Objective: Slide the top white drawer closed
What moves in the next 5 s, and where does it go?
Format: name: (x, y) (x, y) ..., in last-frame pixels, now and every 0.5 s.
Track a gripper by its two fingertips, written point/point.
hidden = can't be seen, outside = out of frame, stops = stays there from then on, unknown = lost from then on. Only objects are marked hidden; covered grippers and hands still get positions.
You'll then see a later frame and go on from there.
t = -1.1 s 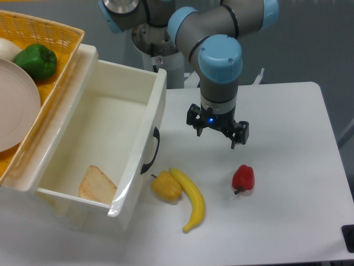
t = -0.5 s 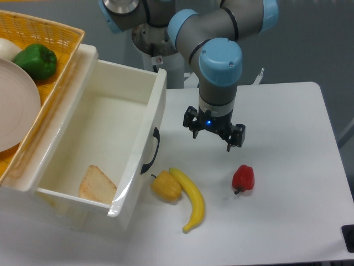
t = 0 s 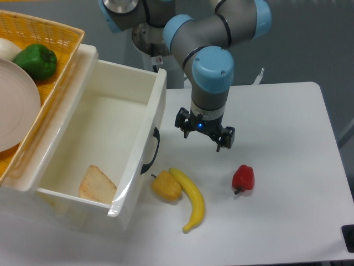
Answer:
white drawer with black handle: (105, 141) (105, 141) (105, 141) (105, 141) (105, 141) (105, 141) (105, 141) (105, 141) (105, 141) (102, 140) (98, 139)
triangular bread slice: (97, 186) (97, 186) (97, 186) (97, 186) (97, 186) (97, 186) (97, 186) (97, 186) (97, 186) (92, 184) (81, 182)
gripper: (217, 148)/(187, 136) (206, 155)/(177, 142) (201, 160)/(171, 150) (201, 168)/(172, 157) (205, 170)/(175, 160) (203, 175)/(174, 164) (199, 177)/(170, 167) (194, 177)/(166, 167) (193, 177)/(164, 166) (187, 177)/(158, 165) (178, 176)/(150, 164)

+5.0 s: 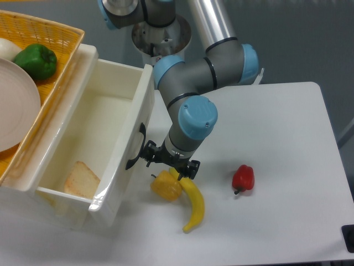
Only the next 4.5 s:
white drawer with black handle: (98, 139) (93, 137) (88, 136) (83, 135) (79, 134) stops
triangular bread slice: (81, 182) (71, 179) (60, 177) (51, 175) hidden hidden hidden hidden hidden hidden
gripper: (178, 176)/(150, 164) (170, 177)/(141, 164) (158, 177)/(130, 162) (145, 178)/(118, 162) (136, 177)/(110, 160) (133, 177)/(107, 160) (133, 177)/(107, 160) (157, 183)/(129, 166) (193, 177)/(167, 159) (237, 163)/(213, 143)

